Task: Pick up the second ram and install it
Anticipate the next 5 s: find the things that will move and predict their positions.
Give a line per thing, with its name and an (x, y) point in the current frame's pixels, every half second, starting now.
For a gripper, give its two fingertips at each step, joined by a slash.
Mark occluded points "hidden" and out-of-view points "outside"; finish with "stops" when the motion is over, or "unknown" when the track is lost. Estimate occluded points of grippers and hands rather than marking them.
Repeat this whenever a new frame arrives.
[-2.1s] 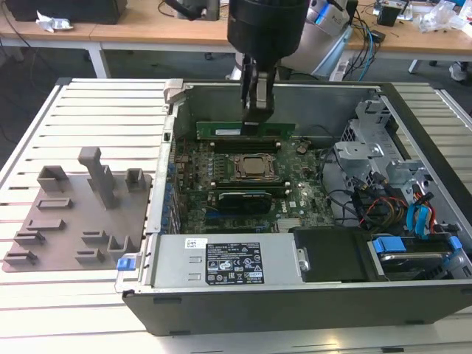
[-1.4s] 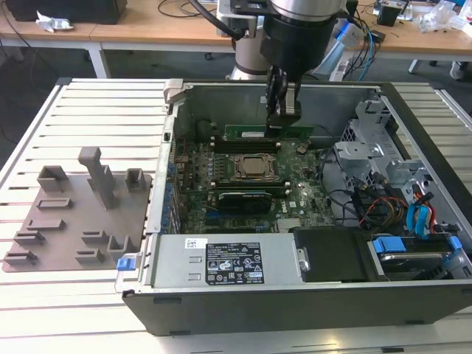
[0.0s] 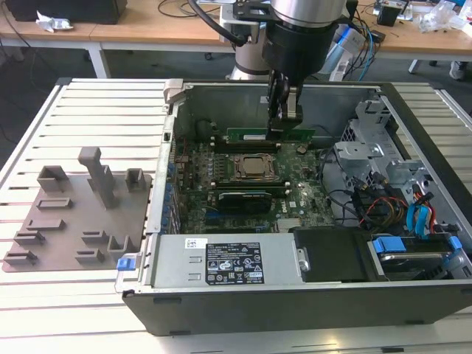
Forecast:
green RAM stick: (271, 136) (270, 137) (268, 142) (267, 147) (266, 150) (265, 155) (264, 159) (263, 163) (261, 168) (259, 171) (257, 174)
black robot gripper: (274, 140)/(274, 134) (273, 141)/(273, 135) (271, 145)/(271, 140) (270, 151)/(270, 146) (269, 154)/(269, 149) (268, 158)/(268, 153) (267, 162)/(267, 157) (265, 167)/(265, 162) (264, 171)/(264, 166) (262, 174)/(262, 170) (260, 177)/(260, 172)

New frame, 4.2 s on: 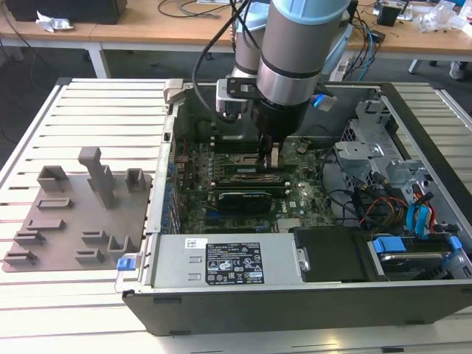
green RAM stick: (260, 170) (259, 172) (257, 175) (255, 177) (254, 179) stops
black robot gripper: (263, 173)/(263, 168) (261, 175)/(261, 171) (259, 177)/(259, 173) (257, 180)/(257, 176) (256, 182)/(256, 177) stops

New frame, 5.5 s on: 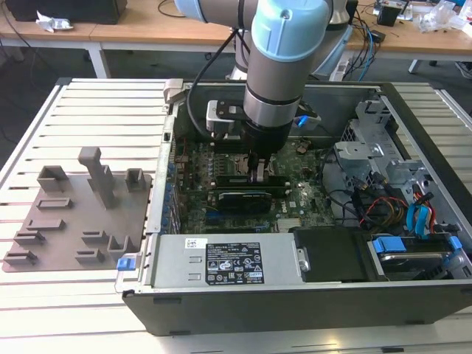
black robot gripper: (254, 183)/(254, 178) (254, 182)/(254, 178) (254, 182)/(254, 178) (254, 183)/(254, 178) (254, 184)/(254, 179) (254, 184)/(254, 179) (254, 185)/(254, 180) (254, 186)/(254, 180) (254, 180)/(254, 173) (255, 173)/(255, 165) (258, 169)/(258, 162)

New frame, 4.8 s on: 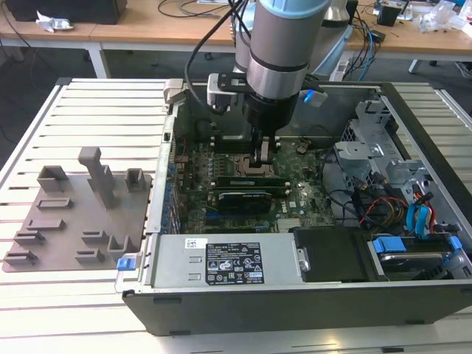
black robot gripper: (255, 168)/(255, 160) (263, 171)/(263, 165) (271, 175)/(271, 169) (279, 178)/(279, 174) (264, 178)/(264, 174) (244, 177)/(244, 173) (240, 179)/(240, 175) (237, 180)/(237, 177) (242, 176)/(242, 173) (250, 171)/(250, 167) (257, 166)/(257, 162)

